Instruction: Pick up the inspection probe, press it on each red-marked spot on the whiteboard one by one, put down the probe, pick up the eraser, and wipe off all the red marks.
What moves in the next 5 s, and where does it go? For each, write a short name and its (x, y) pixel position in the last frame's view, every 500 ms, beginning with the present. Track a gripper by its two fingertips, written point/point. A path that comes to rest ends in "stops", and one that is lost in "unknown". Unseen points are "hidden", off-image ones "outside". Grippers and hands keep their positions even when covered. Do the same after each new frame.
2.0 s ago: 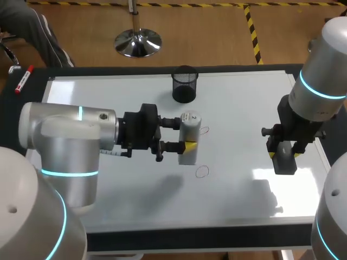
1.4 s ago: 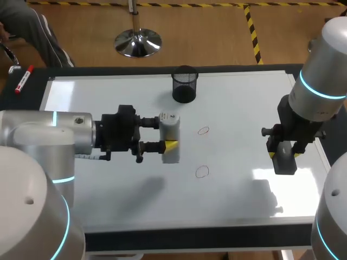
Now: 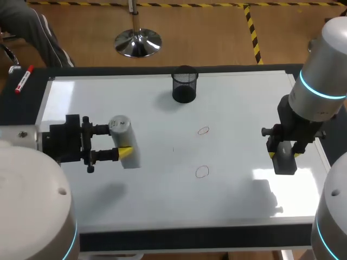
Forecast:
silver inspection probe: (125, 142) (119, 142) (113, 142) (108, 142) stops
black whiteboard eraser: (284, 158) (284, 158) (284, 158) (283, 159) (278, 166) (260, 172) (237, 175) (215, 175) (196, 174) (185, 175) (176, 177)
robot's left gripper: (129, 131)/(132, 146) (116, 130)/(120, 146) (111, 131)/(114, 147) stops
robot's right gripper: (271, 156)/(288, 157) (271, 156)/(288, 157) (271, 156)/(288, 157) (271, 156)/(288, 157) (265, 162)/(282, 163) (249, 170)/(267, 172) (227, 170)/(244, 172) (204, 172)/(221, 173) (188, 173)/(204, 174) (176, 175)/(192, 177) (167, 177)/(183, 179)

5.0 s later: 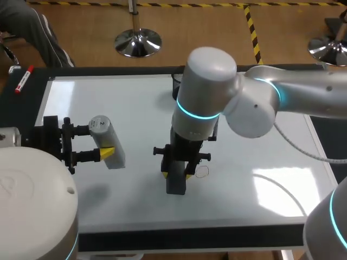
black whiteboard eraser: (176, 177) (175, 180) (183, 181) (198, 178) (214, 173) (212, 169) (197, 170) (189, 173) (190, 174) (200, 174) (215, 172)
robot's right gripper: (167, 177)/(183, 179) (165, 181)/(180, 182) (175, 180)/(190, 182) (189, 179)/(205, 180) (206, 173)/(221, 174) (204, 168)/(220, 169) (189, 169)/(204, 170) (178, 173)/(193, 173) (179, 175)/(194, 176) (190, 174)/(205, 175) (206, 172)/(221, 173)

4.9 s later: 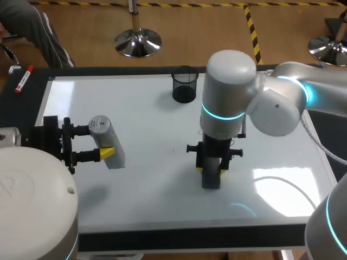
silver inspection probe: (108, 142) (108, 142) (108, 142) (108, 142) (108, 142) (108, 142) (111, 139) (126, 125) (145, 111) (164, 107) (178, 104)
black whiteboard eraser: (211, 173) (230, 171) (249, 167) (261, 164) (266, 164) stops
robot's left gripper: (111, 131)/(114, 147) (111, 131)/(114, 147) (111, 131)/(114, 147) (111, 131)/(114, 147) (111, 131)/(114, 147) (111, 131)/(114, 147) (112, 128)/(115, 144) (130, 114)/(132, 130) (149, 101)/(150, 115) (169, 97)/(170, 111) (183, 93)/(183, 107)
robot's right gripper: (202, 172)/(217, 173) (220, 170)/(235, 171) (239, 167)/(254, 168) (250, 164)/(266, 165) (254, 164)/(270, 164) stops

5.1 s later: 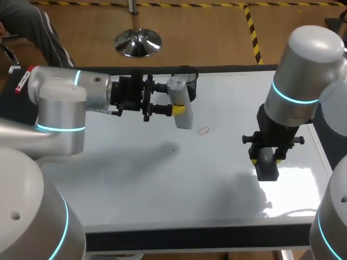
silver inspection probe: (181, 103) (189, 103) (192, 106) (195, 109) (198, 111) (199, 110) (200, 110) stops
robot's left gripper: (185, 93)/(185, 106) (194, 94)/(194, 107) (200, 96)/(200, 108) (201, 100)/(202, 112) (201, 102)/(202, 114) (202, 102)/(203, 113) (205, 101)/(206, 113) stops

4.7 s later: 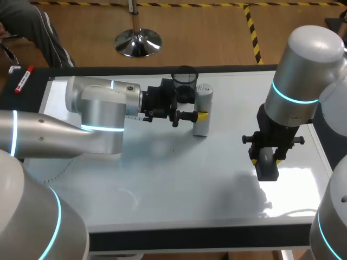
silver inspection probe: (203, 110) (203, 110) (203, 109) (206, 101) (205, 96) (194, 93) (177, 92) (159, 92) (143, 94) (129, 97) (122, 99)
robot's left gripper: (206, 102)/(208, 114) (206, 102)/(208, 114) (206, 100)/(208, 111) (211, 89)/(212, 101) (211, 88)/(212, 100) (199, 83)/(200, 95) (183, 83)/(184, 95) (163, 81)/(164, 93) (146, 84)/(147, 96) (131, 87)/(132, 99) (125, 89)/(126, 101)

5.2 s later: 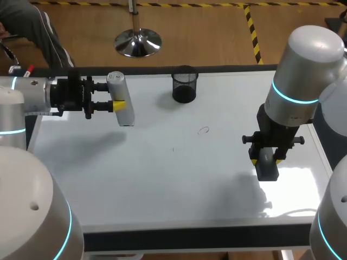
black whiteboard eraser: (266, 164) (265, 164) (247, 155) (228, 145) (208, 138) (191, 135) (182, 133) (180, 132) (180, 131) (186, 133) (199, 133)
robot's right gripper: (255, 164)/(271, 164) (254, 163)/(270, 164) (236, 156)/(252, 155) (219, 146)/(235, 146) (197, 139)/(212, 139) (183, 138)/(198, 137) (173, 137)/(188, 136) (171, 134)/(185, 133) (172, 134)/(185, 134) (178, 135)/(191, 135) (191, 136)/(205, 136)

